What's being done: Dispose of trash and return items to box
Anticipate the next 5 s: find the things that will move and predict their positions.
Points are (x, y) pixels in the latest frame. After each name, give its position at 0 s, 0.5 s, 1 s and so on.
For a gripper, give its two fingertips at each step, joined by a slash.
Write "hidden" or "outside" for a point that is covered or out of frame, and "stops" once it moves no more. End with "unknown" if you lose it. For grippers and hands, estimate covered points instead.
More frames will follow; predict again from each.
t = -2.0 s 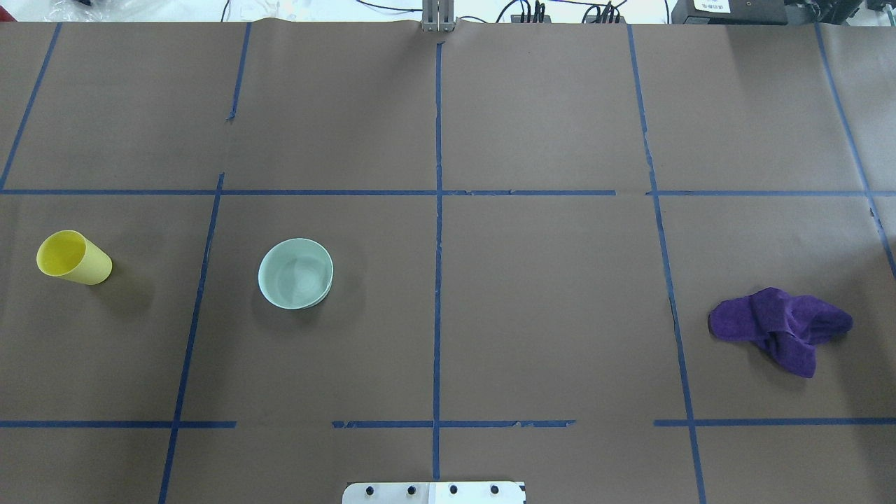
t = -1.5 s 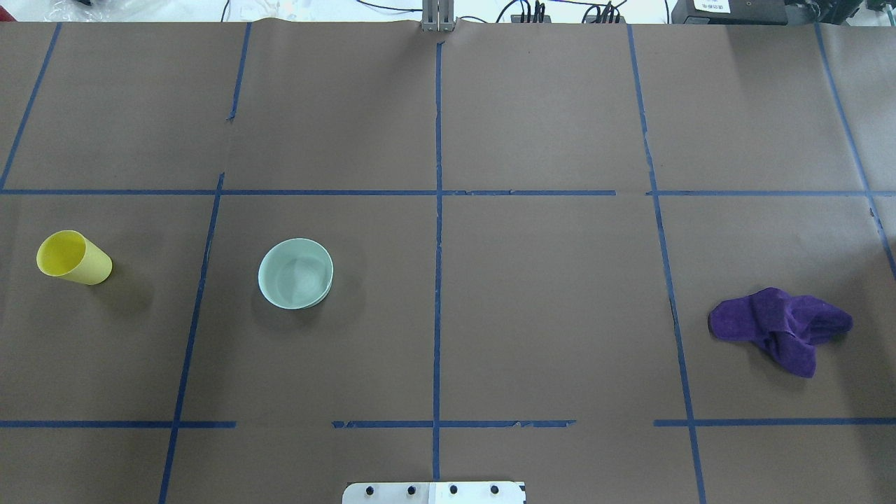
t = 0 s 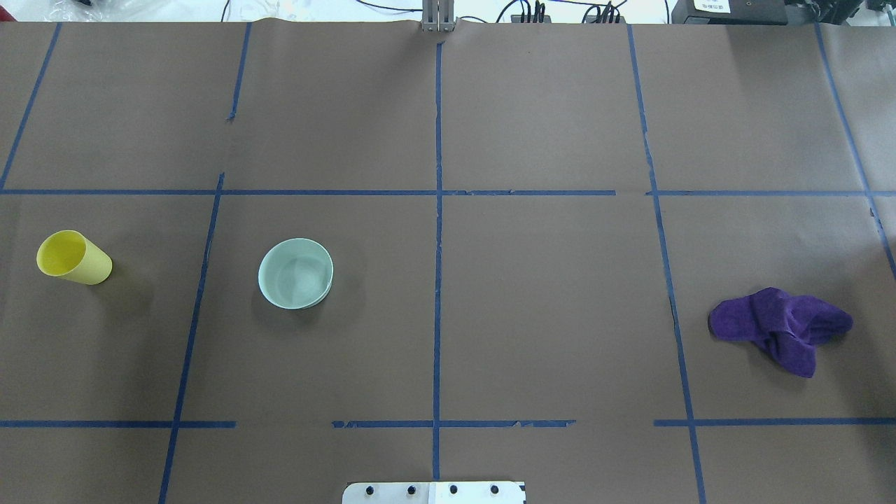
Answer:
yellow cup: (74, 258) (74, 258) (74, 258) (74, 258) (74, 258) (74, 258) (66, 263) (4, 241) hidden hidden hidden
left gripper: outside outside outside (27, 224)/(10, 231) (50, 242)/(33, 249) (61, 253)/(45, 260) (55, 251)/(48, 255) outside outside outside outside

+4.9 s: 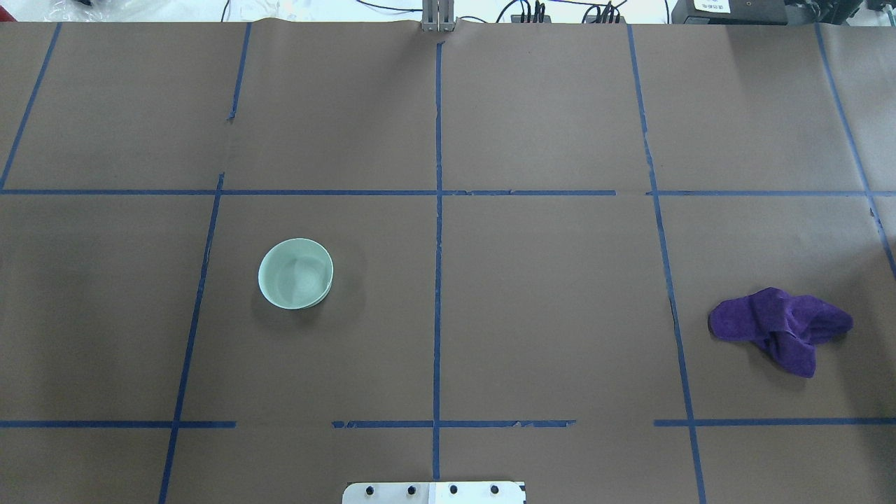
purple cloth: (781, 326) (781, 326) (781, 326) (781, 326) (781, 326) (781, 326) (792, 321) (813, 310) (833, 300) (885, 297) hidden
right gripper: outside outside outside outside outside (770, 304)/(783, 316) (788, 299)/(798, 310) (820, 290)/(828, 298) (853, 280)/(858, 287) outside outside

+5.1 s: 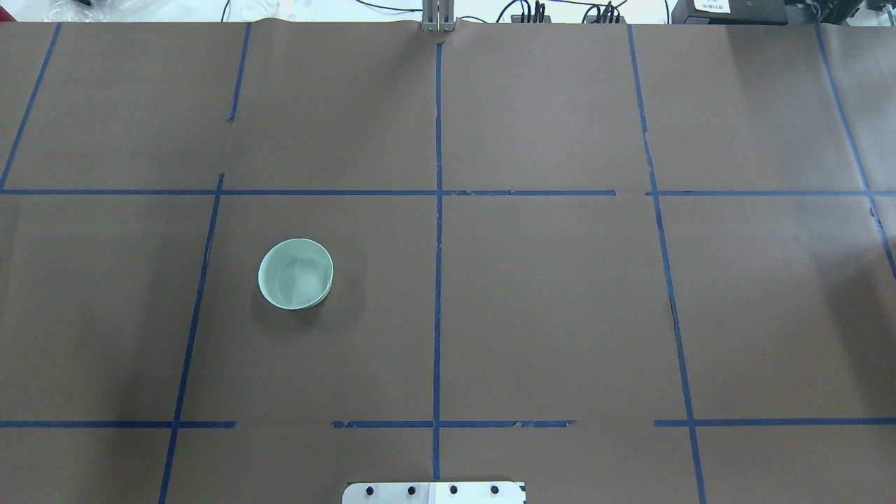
pale green bowl: (295, 273) (295, 273) (295, 273) (295, 273) (295, 273) (295, 273) (295, 273) (295, 274) (285, 273) (169, 238) (24, 218)
left gripper: outside outside outside (52, 183)/(43, 189) (161, 215)/(147, 217) (263, 245)/(245, 245) (277, 257)/(258, 257) (281, 265)/(266, 265) (264, 265)/(258, 264) (186, 232)/(181, 231) outside

